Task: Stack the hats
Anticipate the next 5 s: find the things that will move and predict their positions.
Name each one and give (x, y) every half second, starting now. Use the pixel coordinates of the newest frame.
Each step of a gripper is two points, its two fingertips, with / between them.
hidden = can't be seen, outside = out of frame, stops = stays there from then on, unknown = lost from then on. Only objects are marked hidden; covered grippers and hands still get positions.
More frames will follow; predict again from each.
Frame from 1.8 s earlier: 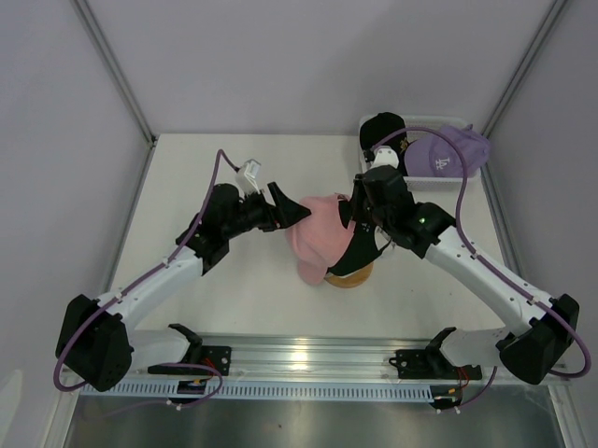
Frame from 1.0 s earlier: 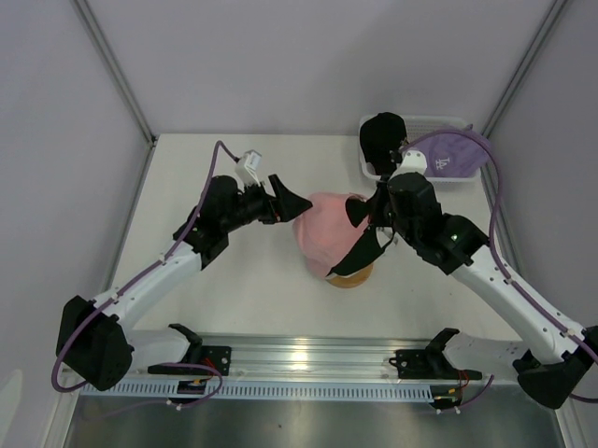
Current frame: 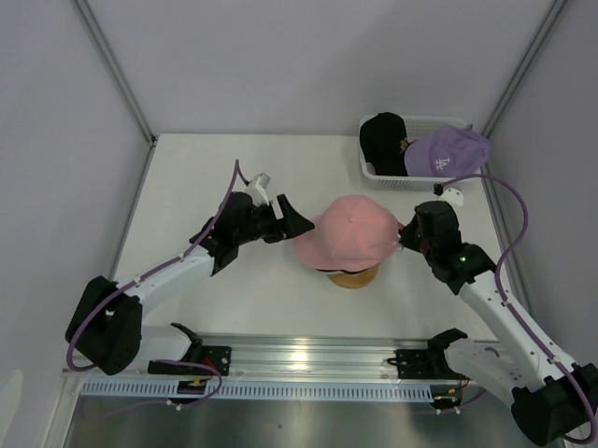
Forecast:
pink cap: (349, 234) (348, 235) (354, 236) (360, 236) stops
dark green cap: (349, 241) (349, 242) (354, 241) (360, 241) (363, 241) (363, 242) hidden hidden (362, 244) stops
wooden hat stand: (353, 265) (353, 265) (359, 264) (366, 263) stops
robot's left gripper: (295, 230)/(313, 225) (292, 251)/(307, 240) (309, 231)/(309, 231) (317, 232)/(317, 232) (318, 236)/(318, 236) (316, 236)/(316, 236) (300, 240)/(305, 238) (259, 249)/(287, 245) (231, 236)/(261, 231) (224, 234)/(255, 227) (227, 222)/(258, 215)
robot's right gripper: (406, 229)/(406, 229) (400, 231)/(400, 231) (401, 238)/(401, 238) (406, 241)/(406, 241) (409, 240)/(409, 240) (410, 239)/(411, 239) (413, 226)/(428, 233) (446, 175)/(474, 195) (465, 146)/(488, 166) (477, 144)/(492, 157) (477, 148)/(478, 149)

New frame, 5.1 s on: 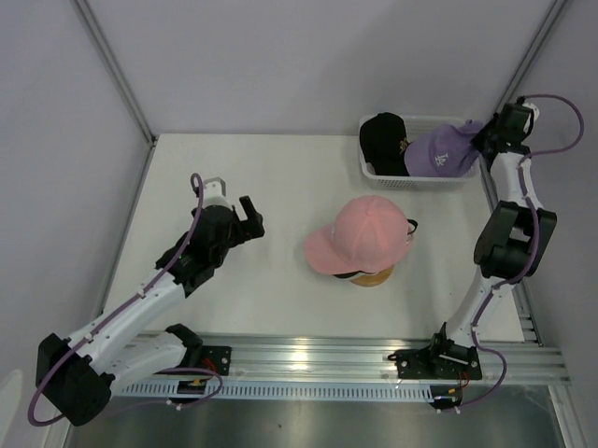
pink cap: (360, 237) (360, 237) (360, 237) (360, 237) (360, 237) (360, 237) (360, 237) (360, 237) (360, 237) (360, 231) (355, 219)
purple cap: (444, 150) (421, 82) (390, 144) (382, 158) (379, 159) (382, 146) (377, 169) (369, 204) (361, 229) (356, 226) (347, 214)
wooden hat stand: (369, 263) (369, 263) (369, 263) (369, 263) (369, 263) (369, 263) (369, 263) (369, 263) (369, 263) (367, 259) (361, 249)
robot's left gripper: (228, 223)/(259, 216) (240, 216)/(269, 212) (288, 187)/(306, 191) (326, 194)/(340, 199) (337, 180)/(349, 185) (352, 172)/(353, 173) (328, 178)/(328, 178) (337, 206)/(337, 206) (323, 227)/(323, 227) (313, 224)/(313, 224) (304, 205)/(304, 205)
robot's right gripper: (476, 139)/(476, 139) (455, 66)/(456, 66) (416, 132)/(417, 132) (414, 133)/(414, 134) (410, 133)/(411, 133) (410, 130)/(410, 131) (415, 151)/(415, 151) (424, 180)/(424, 180) (407, 209)/(407, 209) (400, 185)/(431, 193) (417, 185)/(434, 193)

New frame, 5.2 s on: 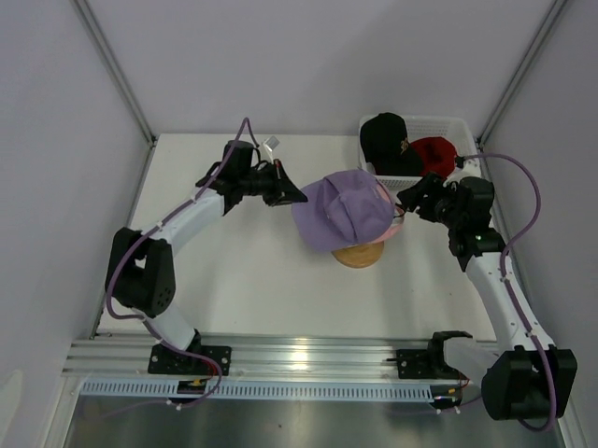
purple cap: (344, 210) (343, 209) (343, 209) (344, 209) (352, 212) (355, 211) (347, 193) (346, 198) (357, 197) stops
robot's left gripper: (306, 199)/(306, 199) (305, 196)/(305, 196) (305, 196)/(306, 196) (308, 198)/(309, 197) (313, 195)/(313, 195) (318, 195)/(318, 195) (307, 172)/(307, 172) (308, 172)/(309, 171) (268, 180)/(280, 171) (303, 195)/(317, 185) (296, 209)/(314, 198)
robot's right gripper: (400, 193)/(417, 199) (382, 181)/(398, 184) (382, 184)/(386, 184) (393, 181)/(393, 181) (409, 187)/(409, 187) (422, 186)/(422, 186) (406, 168)/(406, 168) (402, 183)/(402, 183) (411, 207)/(411, 207) (407, 202)/(407, 202) (405, 205)/(405, 205)

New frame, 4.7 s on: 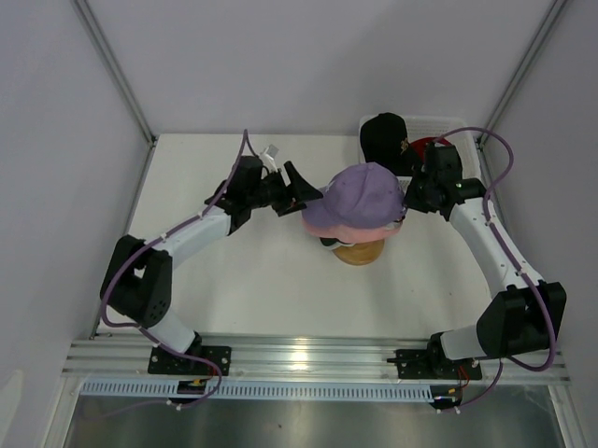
pink cap: (355, 210) (355, 210) (362, 211) (364, 213) (364, 214) (364, 218) stops
purple cap: (357, 198) (356, 198) (361, 201) (362, 207) (362, 211) (362, 214) stops
dark green cap: (354, 220) (354, 220) (361, 220) (363, 222) (364, 223) (364, 226) stops
robot's left gripper: (306, 205)/(321, 195) (301, 211)/(317, 200) (318, 198)/(318, 198) (316, 207)/(316, 207) (319, 215)/(319, 215) (314, 220)/(315, 220) (280, 226)/(305, 224) (261, 158)/(292, 162) (270, 157)/(300, 161) (272, 155)/(302, 159) (270, 153)/(300, 156)
robot's right gripper: (406, 203)/(406, 203) (405, 205)/(405, 205) (404, 208)/(404, 208) (407, 215)/(407, 215) (408, 221)/(408, 221) (413, 214)/(414, 214) (422, 158)/(452, 171) (386, 129)/(415, 131) (386, 121)/(414, 122) (454, 127)/(479, 139) (430, 159)/(454, 164)

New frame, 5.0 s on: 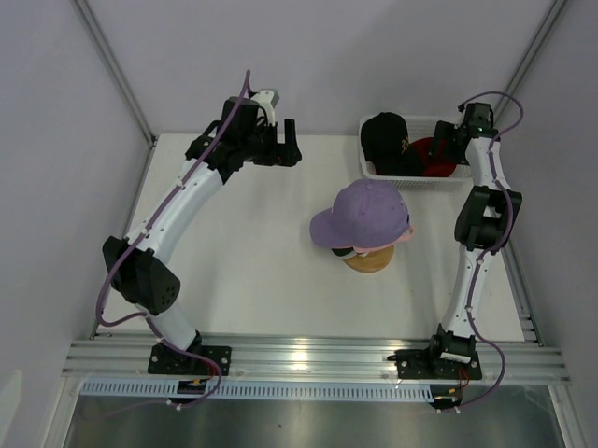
red cap: (430, 157) (441, 145) (442, 89) (395, 102) (377, 148) (370, 173) (363, 192) (362, 201) (366, 199) (372, 196) (373, 197)
black cap with gold logo: (389, 146) (398, 144) (409, 151) stops
robot's left gripper: (270, 154)/(300, 156) (268, 151)/(298, 153) (276, 125)/(306, 128) (289, 151)/(314, 142) (299, 174)/(313, 161) (306, 189)/(320, 174) (317, 214)/(331, 197) (316, 228)/(330, 211) (336, 210)/(337, 209) (330, 201)/(330, 201) (332, 203)/(332, 203)
robot's right gripper: (430, 156)/(455, 162) (448, 153)/(448, 153) (474, 66)/(474, 66) (428, 74)/(428, 74) (387, 128)/(387, 128) (382, 155)/(382, 155) (374, 182)/(374, 182) (377, 187)/(377, 187) (381, 174)/(391, 182) (431, 154)/(455, 172) (428, 190)/(443, 205)

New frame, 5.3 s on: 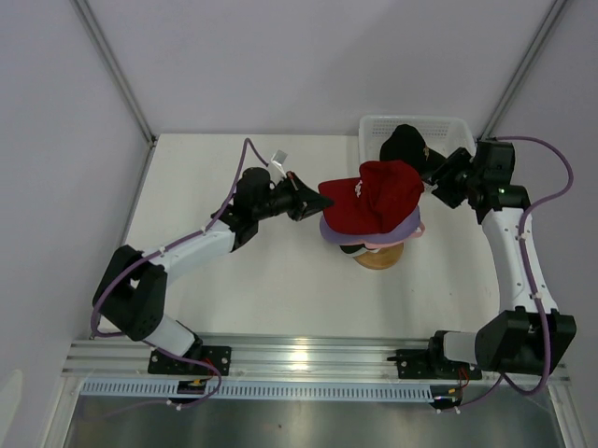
robot's left gripper: (333, 203)/(333, 203) (331, 203)/(331, 203) (330, 203)/(330, 203) (327, 192)/(327, 192) (328, 202)/(328, 202) (326, 194)/(326, 194) (323, 207)/(323, 207) (331, 207)/(331, 207) (298, 238)/(316, 236) (280, 171)/(303, 170) (276, 151)/(301, 153)
robot's right gripper: (423, 178)/(433, 190) (418, 181)/(426, 192) (411, 186)/(411, 186) (439, 160)/(439, 160) (434, 204)/(434, 204) (429, 179)/(429, 179) (418, 194)/(418, 194) (425, 197)/(425, 197) (426, 198)/(426, 199) (432, 159)/(461, 173) (415, 123)/(440, 133)

